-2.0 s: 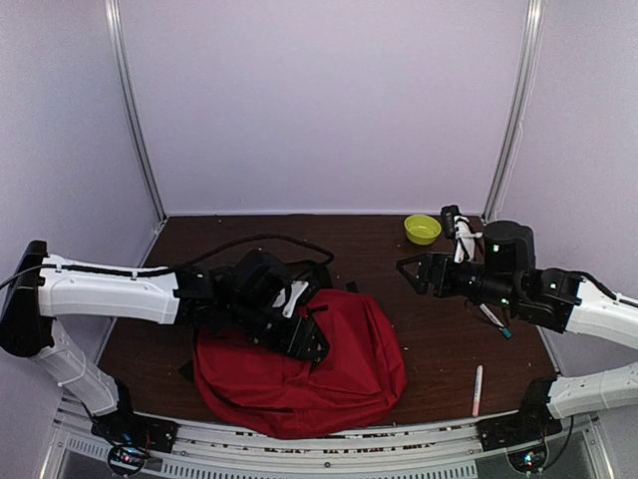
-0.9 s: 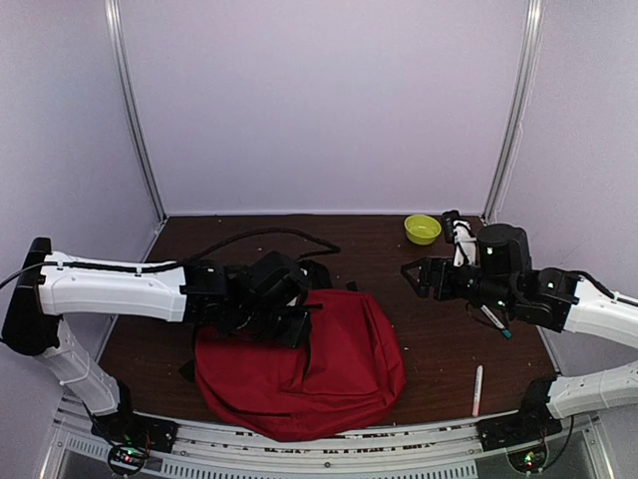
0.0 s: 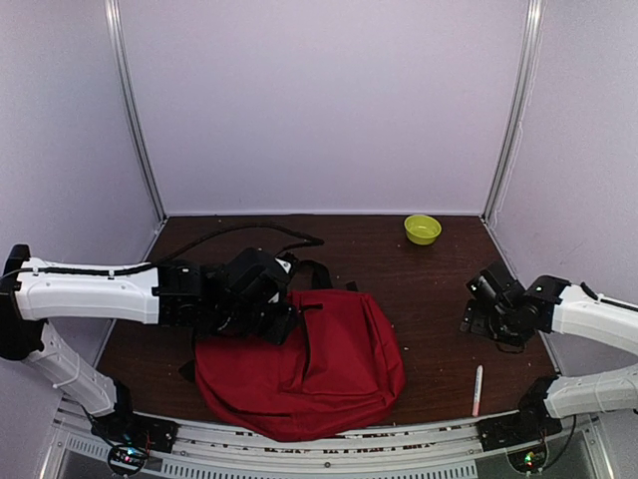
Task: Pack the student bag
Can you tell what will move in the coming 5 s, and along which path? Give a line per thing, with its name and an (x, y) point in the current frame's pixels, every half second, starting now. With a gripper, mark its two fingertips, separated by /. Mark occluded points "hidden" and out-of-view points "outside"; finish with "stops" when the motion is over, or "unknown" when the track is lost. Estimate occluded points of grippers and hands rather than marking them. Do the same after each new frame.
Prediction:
white marker with pink cap: (477, 390) (477, 390) (473, 391) (461, 376) (445, 350) (432, 317) (420, 295) (396, 281) (379, 283) (364, 285) (363, 284)
left gripper: (294, 323)/(287, 339) (283, 326)/(275, 347) (278, 328)/(270, 349) (276, 329)/(268, 350) (275, 330)/(267, 351) (280, 328)/(273, 345) (307, 319)/(306, 325) (343, 320)/(342, 325) (349, 320)/(349, 326) (355, 320)/(355, 326) (354, 318)/(354, 323)
right gripper: (463, 328)/(482, 334) (465, 361)/(489, 367) (466, 369)/(480, 372) (458, 355)/(465, 357) (445, 327)/(449, 331) (437, 292)/(439, 297) (428, 271)/(430, 276) (405, 256)/(407, 261) (386, 258)/(388, 263) (369, 260)/(371, 264) (372, 257)/(373, 261)

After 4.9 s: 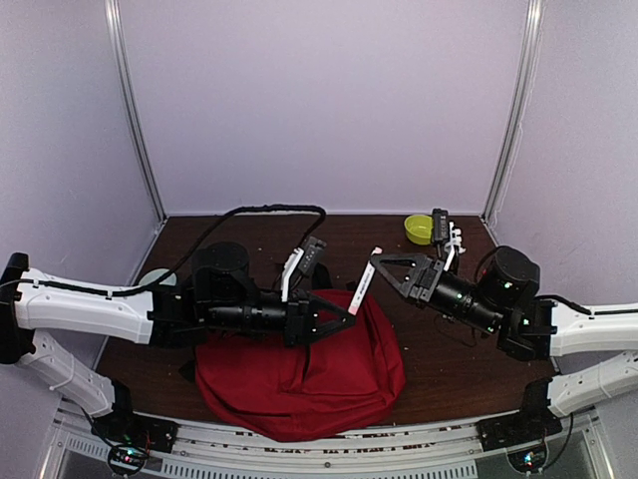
white marker with pink cap: (364, 283) (360, 286) (348, 282) (305, 301) (261, 321) (251, 336) (272, 350) (292, 350) (304, 344) hidden hidden
left gripper: (355, 317)/(355, 322) (351, 319)/(351, 325) (339, 315)/(338, 321) (295, 330)/(294, 336) (251, 346)/(249, 352) (240, 359)/(238, 365) (259, 370)/(256, 376) (281, 367)/(277, 373) (296, 359)/(292, 365) (309, 352)/(305, 358) (322, 347)/(318, 353)
right gripper: (371, 257)/(373, 261) (376, 253)/(376, 258) (387, 251)/(387, 257) (395, 252)/(395, 258) (403, 252)/(403, 258) (397, 259)/(397, 264) (398, 260)/(398, 265) (404, 258)/(404, 263) (408, 259)/(408, 264) (411, 260)/(411, 265) (414, 261)/(414, 266)

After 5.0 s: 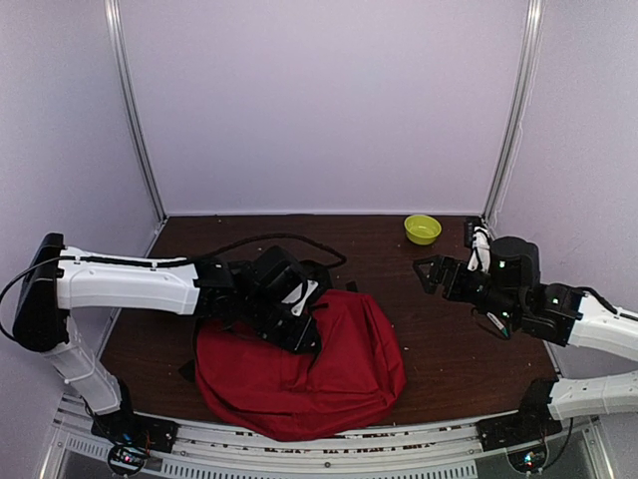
left gripper: (323, 346)/(319, 352) (332, 349)/(328, 355) (336, 346)/(332, 352) (330, 340)/(327, 346) (312, 336)/(309, 343) (303, 333)/(301, 338) (299, 335)/(297, 340) stops
right gripper: (414, 261)/(414, 266) (415, 262)/(415, 267) (415, 262)/(415, 267) (416, 264)/(416, 269) (432, 258)/(433, 265) (465, 257)/(469, 273) (492, 262)/(513, 285) (505, 269)/(523, 301) (509, 267)/(525, 299) (512, 265)/(530, 293) (509, 260)/(532, 283)

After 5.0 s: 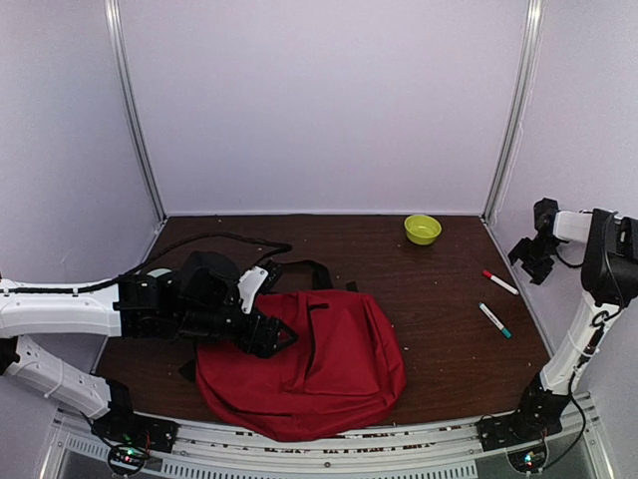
white marker with red cap: (500, 282) (500, 282) (496, 284) (491, 284) (490, 283) (490, 284) (491, 286) (484, 285) (435, 248) (391, 242) (349, 297)
left gripper: (298, 336)/(296, 341) (299, 336)/(297, 341) (297, 336)/(295, 341) (292, 336)/(290, 341) (291, 336)/(289, 342) (292, 336)/(290, 342) (294, 335)/(292, 341) (291, 331)/(290, 337) (288, 330)/(287, 335) (283, 327)/(282, 332) (292, 325)/(292, 334)
right gripper: (509, 259)/(532, 282) (509, 265)/(523, 285) (501, 274)/(512, 293) (489, 281)/(506, 298) (483, 282)/(499, 295) (483, 281)/(495, 291) (485, 286)/(493, 293) (479, 290)/(486, 293) (434, 257)/(439, 261) (394, 260)/(399, 265) (362, 314)/(367, 317)

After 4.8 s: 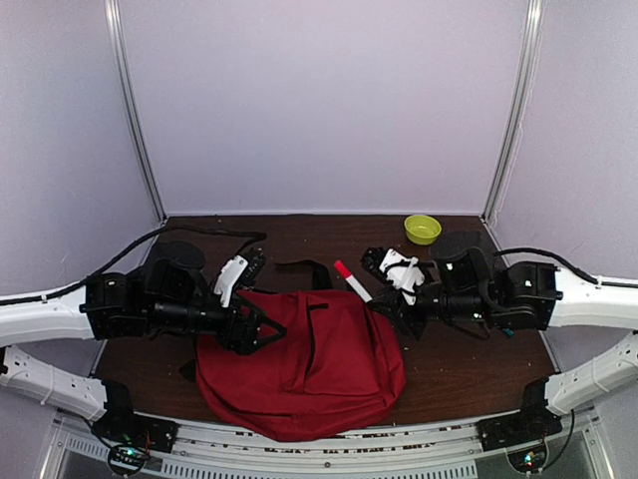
white marker with red cap: (356, 284) (335, 323) (335, 329) (339, 328) (319, 321) (283, 324) (277, 330) (283, 331) (287, 329) (294, 328) hidden
left gripper: (286, 329)/(285, 334) (303, 316)/(307, 333) (320, 317)/(321, 327) (328, 318)/(328, 324) (307, 312)/(306, 318) (274, 316)/(272, 323) (272, 325)/(269, 331) (282, 327)/(279, 333) (287, 325)/(285, 331) (293, 326)/(291, 332) (303, 332)/(301, 338)
right gripper: (366, 303)/(371, 306) (353, 336)/(358, 339) (353, 340)/(357, 344) (355, 341)/(361, 341) (353, 339)/(360, 339) (354, 313)/(360, 316) (357, 300)/(362, 303) stops

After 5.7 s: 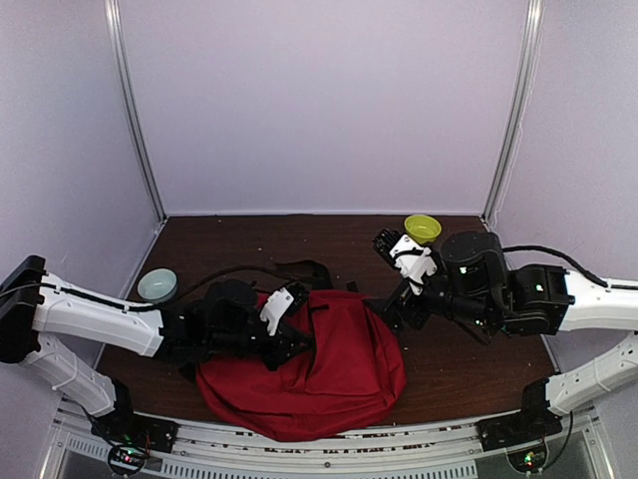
white marker with teal cap: hidden hidden hidden hidden (494, 320) (494, 320) (494, 320) (494, 320) (491, 321) (485, 322) (480, 323)
left gripper: (317, 340)/(315, 346) (321, 359)/(319, 365) (328, 366)/(326, 372) (330, 368)/(327, 375) (320, 366)/(317, 376) (300, 358)/(299, 363) (293, 355)/(292, 360) (287, 353)/(286, 358) (284, 354)/(283, 359) stops
right gripper: (362, 299)/(367, 303) (362, 300)/(367, 304) (363, 301)/(367, 305) (365, 300)/(370, 304) (378, 288)/(383, 296) (433, 253)/(439, 279) (455, 272)/(472, 300) (476, 291)/(505, 321) (479, 303)/(505, 327) (477, 312)/(495, 328) (474, 321)/(484, 328)

